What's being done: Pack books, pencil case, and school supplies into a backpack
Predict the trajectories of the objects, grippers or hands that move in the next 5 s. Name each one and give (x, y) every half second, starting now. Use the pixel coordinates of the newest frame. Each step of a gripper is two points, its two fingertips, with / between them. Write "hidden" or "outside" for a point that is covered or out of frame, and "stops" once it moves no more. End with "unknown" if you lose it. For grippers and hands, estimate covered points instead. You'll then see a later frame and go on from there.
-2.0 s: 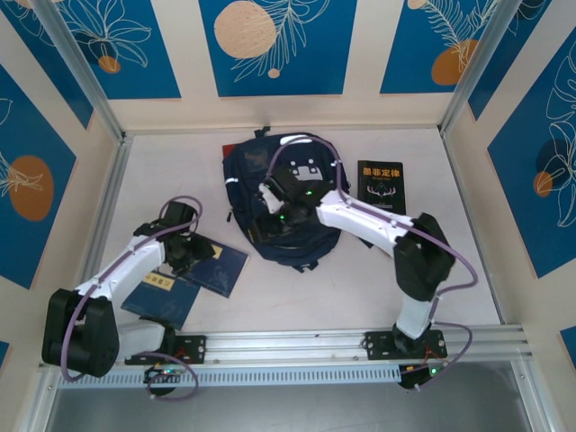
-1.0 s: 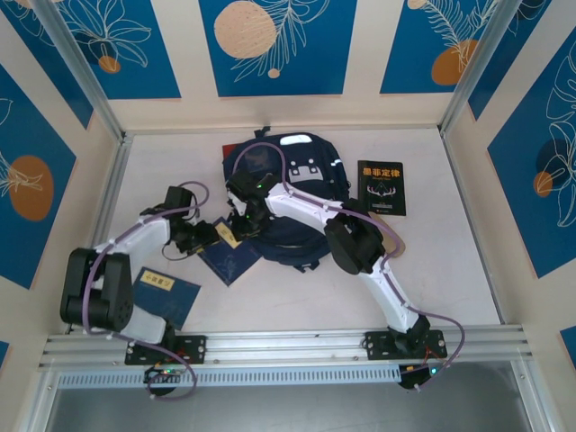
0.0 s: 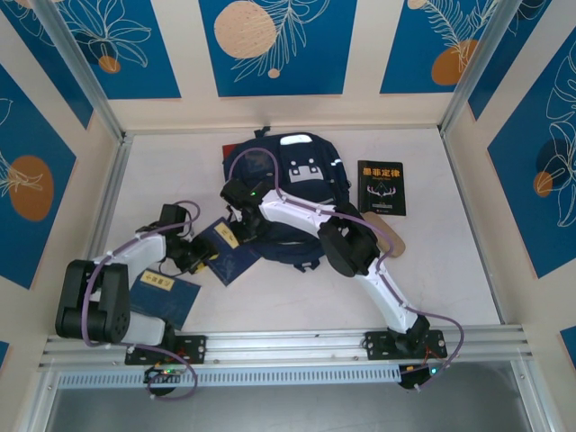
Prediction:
navy book with yellow label: (225, 251) (229, 243) (229, 241) (218, 229) (228, 188) (249, 169) (277, 167) (341, 174) (383, 191) (393, 203) (391, 207)
left gripper: (217, 257)/(204, 267) (224, 245)/(214, 257) (226, 241)/(219, 248) (215, 229)/(212, 233) (225, 192)/(222, 198) (246, 174)/(241, 182) (256, 174)/(245, 192) (290, 197)/(273, 209) (327, 219)/(312, 224) (331, 216)/(321, 221) (326, 200)/(320, 203)
right gripper: (240, 241)/(250, 239) (243, 239)/(253, 238) (243, 238)/(253, 237) (252, 229)/(275, 229) (269, 203)/(290, 225) (261, 177)/(268, 209) (287, 178)/(291, 191) (346, 183)/(350, 189) (384, 200)/(388, 205) (393, 211)/(397, 217) (391, 215)/(395, 220)

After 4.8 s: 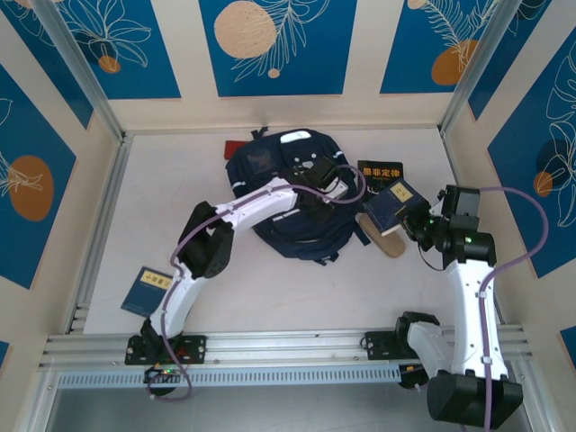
navy book with yellow label: (396, 206) (383, 208) (347, 201) hidden hidden hidden hidden hidden hidden hidden hidden
blue book with yellow label: (161, 298) (161, 298) (161, 298) (161, 298) (161, 298) (161, 298) (161, 298) (162, 298) (165, 297) (203, 276) (223, 268)
navy backpack: (292, 195) (301, 198) (305, 198) (304, 198) (303, 198) (302, 199) stops
left gripper: (328, 211)/(322, 214) (323, 184)/(318, 187) (323, 177)/(318, 180) (321, 174)/(316, 177) (318, 172)/(313, 175) (313, 180)/(297, 183) (262, 211)/(244, 215) (201, 256)/(190, 263) (186, 274)/(177, 283) (221, 261)/(212, 268) (232, 248)/(222, 255)
right gripper: (395, 214)/(399, 220) (385, 216)/(388, 222) (345, 208)/(349, 214) (322, 197)/(325, 204) (319, 194)/(324, 209) (345, 211)/(359, 230) (341, 219)/(360, 234) (320, 220)/(342, 233) (313, 220)/(337, 235) (314, 220)/(338, 235) (290, 230)/(314, 238)

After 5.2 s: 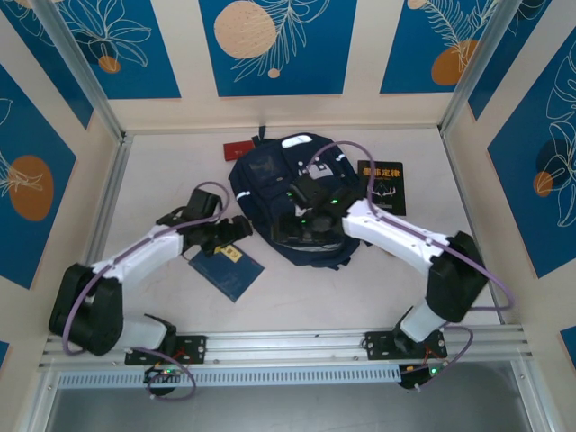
blue book with yellow label: (226, 267) (226, 267) (226, 267) (226, 267) (226, 267) (227, 267) (229, 261) (233, 252) (237, 226) (239, 189) (248, 165)
left gripper: (229, 243)/(219, 250) (217, 262)/(199, 278) (221, 270)/(202, 288) (226, 270)/(207, 287) (226, 270)/(209, 287) (227, 269)/(212, 286) (230, 264)/(217, 278) (233, 256)/(225, 265) (236, 232)/(231, 238) (238, 196)/(234, 201) (248, 173)/(244, 178)
right gripper: (274, 237)/(297, 240) (247, 255)/(267, 253) (247, 260)/(265, 256) (249, 262)/(267, 258) (250, 262)/(267, 259) (250, 263)/(267, 260) (251, 265)/(268, 261) (253, 266)/(268, 263) (258, 244)/(272, 250) (265, 207)/(278, 227) (266, 179)/(273, 209)

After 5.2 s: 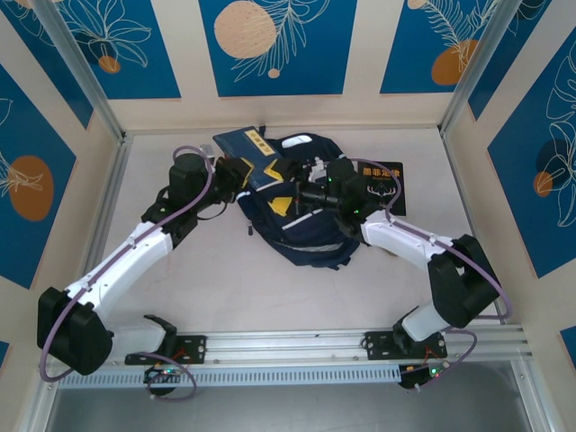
blue book with yellow label: (253, 158) (258, 163) (331, 160) (377, 185) (404, 200) (409, 205) (400, 210) (353, 216) (327, 203) (313, 196) (303, 192)
left gripper: (253, 166)/(249, 173) (256, 169)/(251, 181) (281, 186)/(262, 201) (325, 213)/(307, 219) (341, 225)/(326, 229) (335, 220)/(327, 224) (326, 194)/(321, 197) (323, 184)/(317, 187) (316, 179)/(310, 182) (306, 175)/(301, 178) (293, 178)/(288, 181)
right gripper: (265, 171)/(268, 203) (264, 171)/(269, 184) (331, 171)/(335, 177) (374, 195)/(377, 201) (398, 208)/(401, 214) (402, 213)/(406, 219) (396, 219)/(399, 225) (350, 224)/(354, 229) (322, 209)/(326, 215) (315, 196)/(316, 209) (317, 193)/(318, 213)

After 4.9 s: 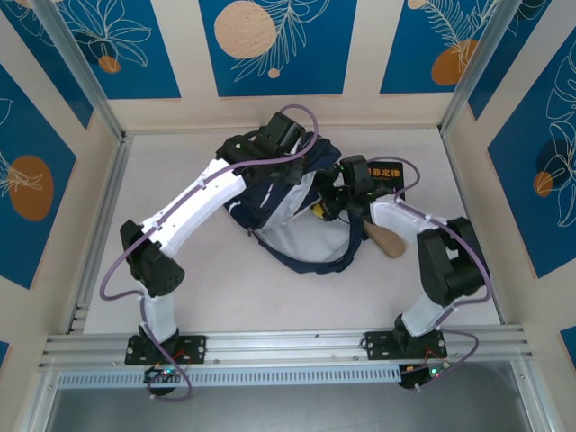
navy backpack: (295, 202) (266, 209) (257, 217) (253, 220) stops
black book with orange title: (382, 188) (382, 188) (382, 188) (379, 189) (376, 190) (373, 190) (371, 190) (356, 192) (344, 195) stops
left gripper: (299, 173)/(293, 175) (270, 198)/(265, 201) (264, 213)/(244, 218) (264, 217)/(239, 224) (270, 214)/(244, 221) (278, 209)/(252, 217) (288, 202)/(260, 211) (319, 201)/(296, 208) (337, 204)/(320, 209) (333, 208)/(319, 214) (332, 208)/(319, 213)
right gripper: (313, 187)/(311, 208) (330, 216)/(349, 233) (348, 189)/(365, 200) (352, 180)/(369, 189) (346, 184)/(365, 191) (357, 186)/(374, 194) (379, 186)/(391, 198) (370, 188)/(379, 199) (360, 190)/(368, 200) stops

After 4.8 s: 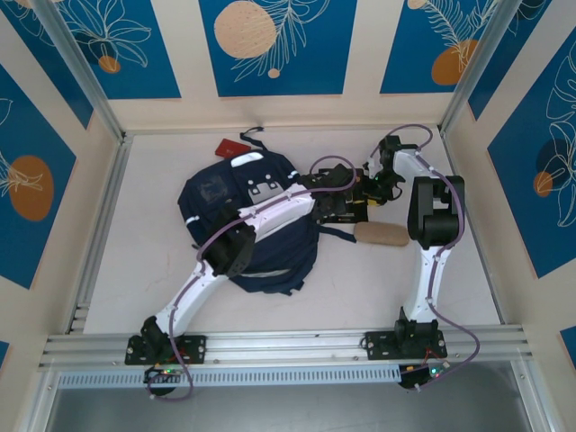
black book with orange title: (343, 195) (340, 192) (339, 175) (328, 166) (296, 193) (288, 215) (288, 218) (287, 219) (288, 215) (273, 191) (263, 182)
left gripper: (334, 208)/(320, 213) (329, 207)/(316, 212) (316, 182)/(297, 190) (298, 167)/(275, 179) (271, 192)/(247, 209) (266, 208)/(243, 226) (270, 217)/(255, 230) (274, 219)/(266, 227) (273, 217)/(269, 222) (263, 196)/(260, 201) (257, 189)/(253, 194)
right gripper: (361, 193)/(367, 203) (353, 190)/(359, 195) (349, 174)/(354, 179) (338, 166)/(340, 171) (307, 190)/(310, 193) (302, 209)/(307, 212) (307, 217)/(314, 221) (307, 220)/(314, 224) (304, 215)/(319, 220) (304, 206)/(321, 222) (289, 201)/(301, 229)

